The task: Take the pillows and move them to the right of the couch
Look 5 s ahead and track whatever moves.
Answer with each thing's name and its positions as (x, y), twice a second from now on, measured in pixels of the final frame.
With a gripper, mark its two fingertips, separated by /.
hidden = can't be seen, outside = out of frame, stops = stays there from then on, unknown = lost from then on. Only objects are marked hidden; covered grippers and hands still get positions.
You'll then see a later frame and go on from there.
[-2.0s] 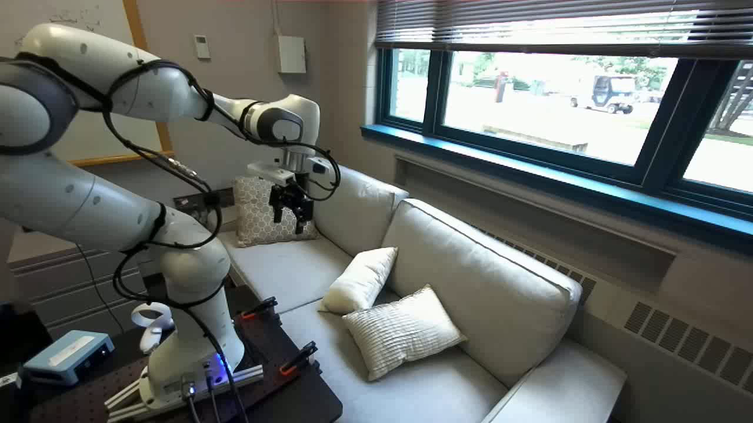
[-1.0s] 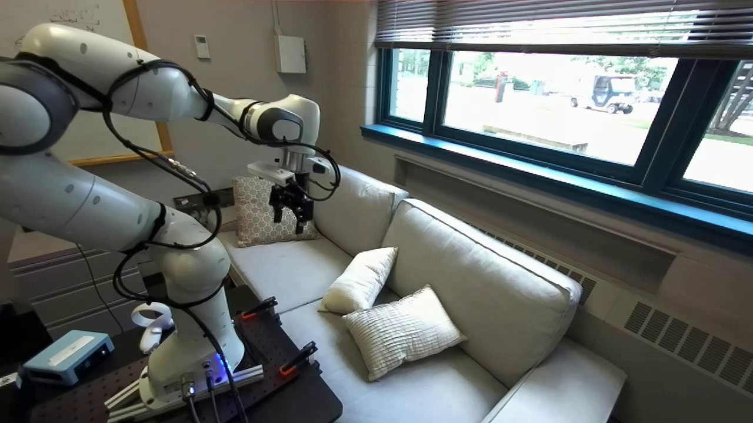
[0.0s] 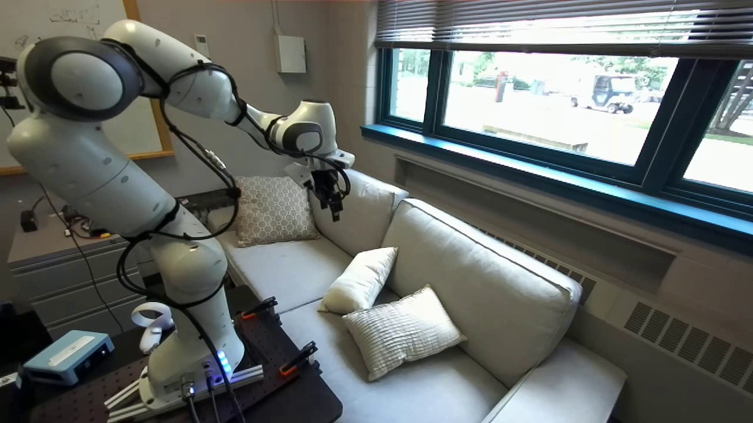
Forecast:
gripper: (337, 220)/(326, 209) (340, 222)/(330, 210) (342, 231)/(333, 219) (355, 244)/(348, 231) (374, 254)/(368, 241) (383, 260)/(378, 249) (388, 271)/(383, 260) (389, 270)/(383, 259) (387, 280)/(382, 270) (388, 301)/(387, 292) (384, 313)/(387, 305)

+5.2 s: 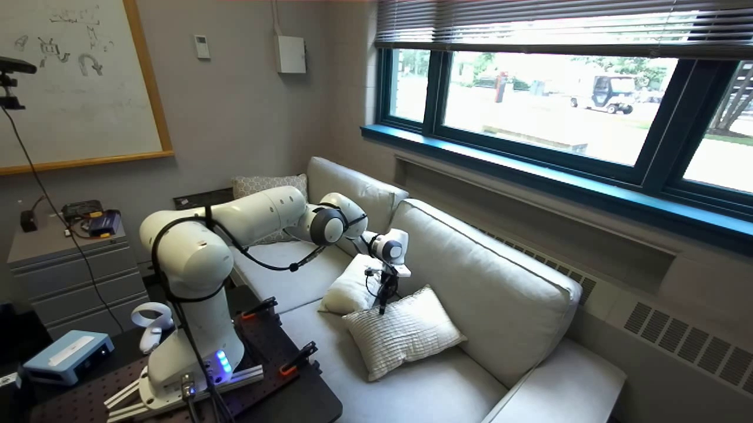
white ribbed pillow: (404, 333) (404, 334) (405, 333) (409, 333) (419, 340) (431, 354) (438, 364) (444, 373) (452, 386) (456, 392) (456, 392)
gripper: (382, 312)/(385, 306) (381, 314)/(382, 312) (384, 311)/(384, 310) (394, 313)/(394, 312) (417, 331)/(418, 330) (435, 356)/(435, 355) (434, 375)/(435, 375) (452, 360)/(453, 360) (470, 367)/(471, 366) (461, 350)/(463, 349) (458, 345)/(461, 341)

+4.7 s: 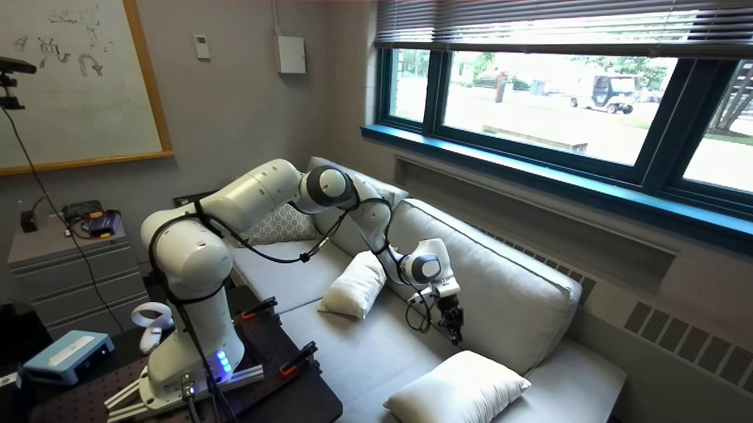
gripper: (457, 344)/(460, 340) (458, 345)/(461, 341) (454, 344)/(460, 337) (443, 346)/(458, 336) (440, 379)/(464, 375) (430, 419)/outside outside outside outside outside outside

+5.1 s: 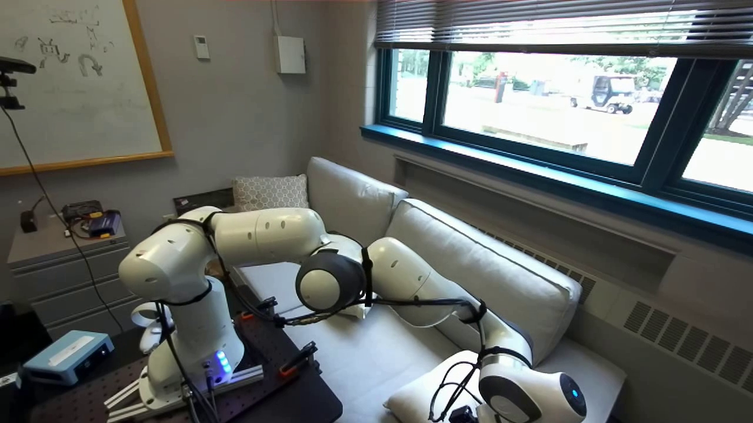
gripper: outside (464, 407)/outside (467, 392)/outside (457, 397)/outside (454, 411)/outside (460, 421)/(461, 422) (471, 418)/(471, 419) (503, 406)/(504, 408) (491, 390)/(491, 391) (465, 392)/(471, 397) (452, 405)/outside

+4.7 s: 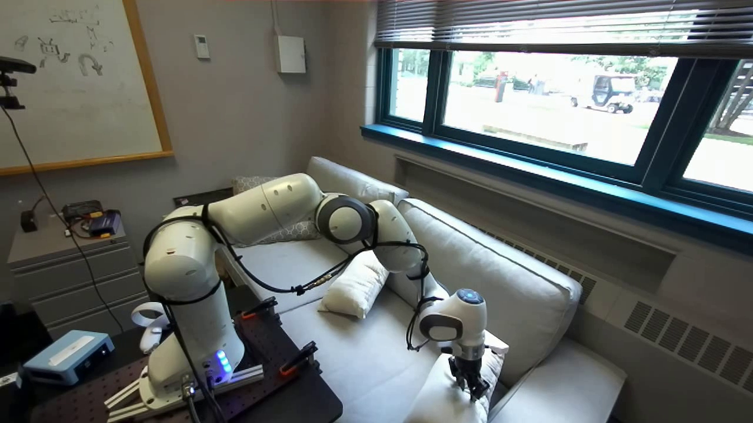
white ribbed pillow: (459, 387) (457, 398) (461, 403) stops
gripper: (462, 393)/(473, 403) (444, 409)/outside (430, 415)/outside outside outside outside (468, 421)/outside (474, 399)/(505, 420) (434, 367)/(462, 377) (431, 366)/(459, 376) (404, 315)/(423, 327)

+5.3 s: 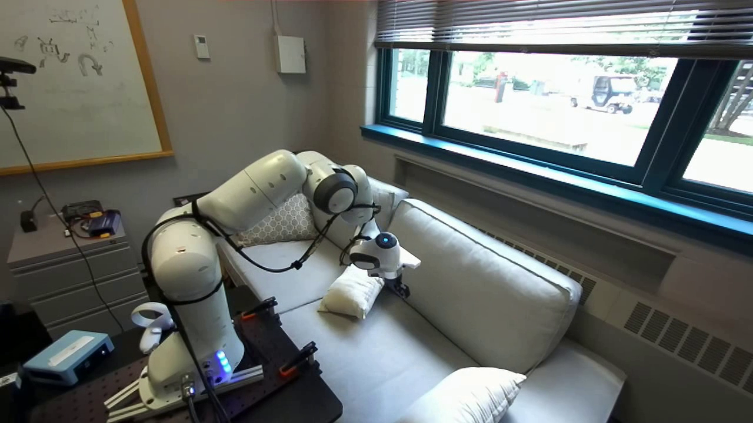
gripper: (387, 285)/(403, 297) (376, 260)/(388, 273) (375, 262)/(387, 275) (356, 271)/(367, 283) (358, 277)/(369, 288) (360, 274)/(373, 283) (361, 275)/(374, 284) (370, 279)/(385, 287) (374, 284)/(391, 292) (368, 286)/(383, 295) (359, 281)/(373, 292)

